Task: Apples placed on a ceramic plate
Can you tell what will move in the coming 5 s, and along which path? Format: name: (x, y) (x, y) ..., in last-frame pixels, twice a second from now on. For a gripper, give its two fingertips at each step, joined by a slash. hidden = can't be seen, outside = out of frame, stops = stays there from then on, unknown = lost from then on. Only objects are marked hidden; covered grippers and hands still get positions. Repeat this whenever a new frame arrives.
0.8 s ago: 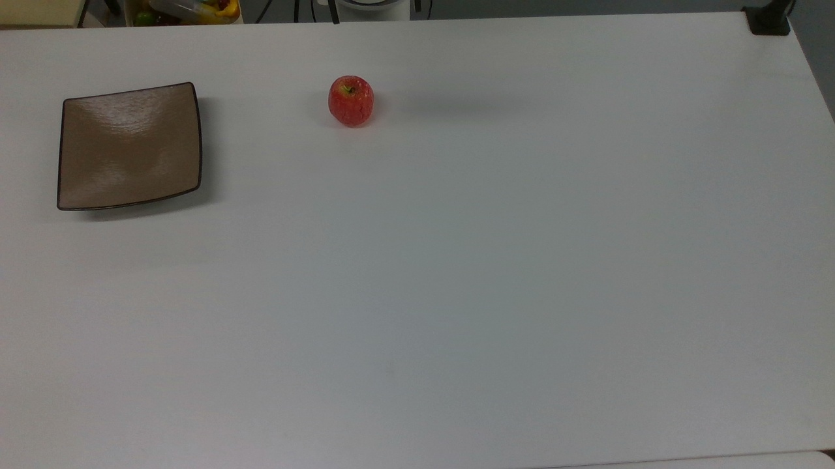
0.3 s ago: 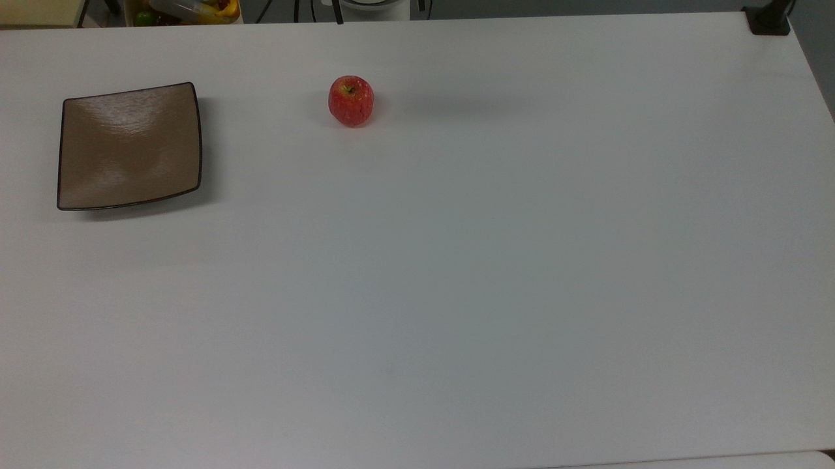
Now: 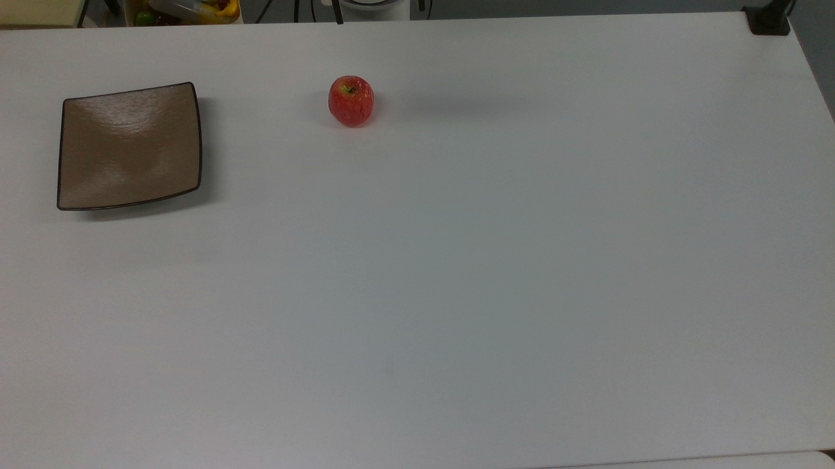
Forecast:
red apple: (351, 100) (351, 100) (351, 100) (351, 100) (351, 100) (351, 100) (351, 100) (352, 100) (351, 100) (347, 96) (339, 59)
black two-finger gripper: (339, 22)/(421, 9) (339, 24)/(421, 11) (338, 33)/(416, 16) (329, 33)/(400, 11) (321, 35)/(377, 1) (321, 62)/(366, 22) (318, 95)/(359, 59) (330, 112)/(370, 78) (334, 117)/(370, 85) (328, 111)/(367, 82) (314, 74)/(363, 45)

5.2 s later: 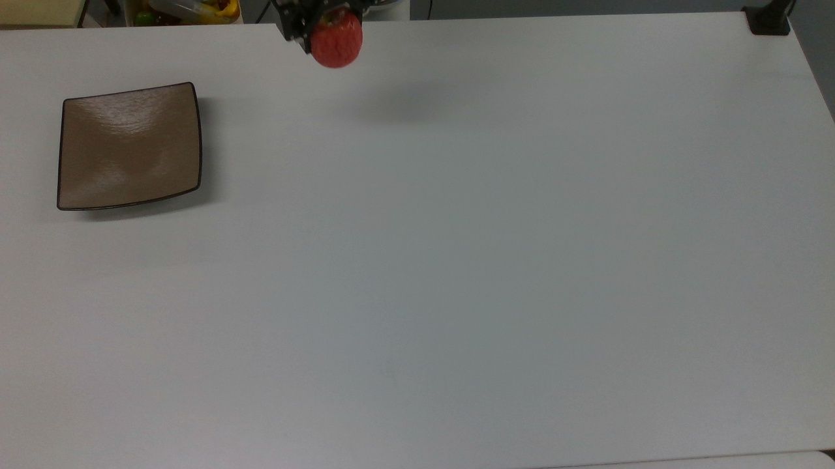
red apple: (335, 38) (275, 17) (193, 37) (140, 99) (133, 142) (136, 154) stops
black two-finger gripper: (308, 52)/(361, 22) (245, 28)/(304, 5) (162, 48)/(225, 31) (110, 110)/(169, 94) (105, 151)/(162, 137) (106, 161)/(164, 147) (91, 143)/(160, 130) (91, 77)/(170, 79) outside outside (322, 10)/(406, 10)

